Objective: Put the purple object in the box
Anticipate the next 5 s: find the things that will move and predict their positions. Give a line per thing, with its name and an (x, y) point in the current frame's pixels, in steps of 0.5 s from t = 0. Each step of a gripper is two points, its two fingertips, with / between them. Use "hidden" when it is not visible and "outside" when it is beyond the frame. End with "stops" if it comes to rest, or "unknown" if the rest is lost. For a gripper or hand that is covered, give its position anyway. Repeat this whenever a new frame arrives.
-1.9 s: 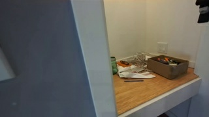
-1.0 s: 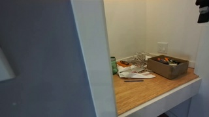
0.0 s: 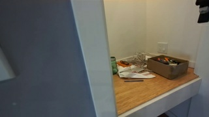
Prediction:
gripper: outside/(204, 23) outside/(202, 25) (173, 39)/(169, 41) (153, 49)/(154, 54) (148, 61)/(152, 67) (147, 62)/(151, 68) (144, 70)/(149, 76) (139, 74)/(143, 80) (135, 76)/(138, 81) (134, 78)/(135, 82) (133, 80)/(134, 82)

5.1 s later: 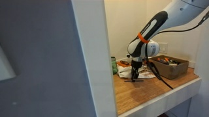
thin purple stick: (134, 81) (134, 81) (134, 81) (135, 78) (137, 74) (148, 57) (157, 49) (162, 50) (168, 55) (164, 59) (160, 61)
gripper: (133, 80)/(133, 82) (133, 81)/(133, 81) (132, 80)/(133, 83) (133, 81)/(133, 82) (135, 75)/(135, 75) (146, 54)/(146, 55) (155, 50)/(155, 50) (161, 50)/(160, 51) (167, 55)/(166, 56) (163, 58)/(163, 59) (161, 61)/(160, 61)

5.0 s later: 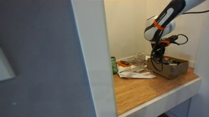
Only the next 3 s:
gripper: (161, 61)/(160, 61) (160, 62)/(159, 62) (160, 63)/(159, 64) (163, 63)/(162, 63) (159, 60)/(159, 61) (158, 59)/(156, 61) (159, 48)/(155, 52)

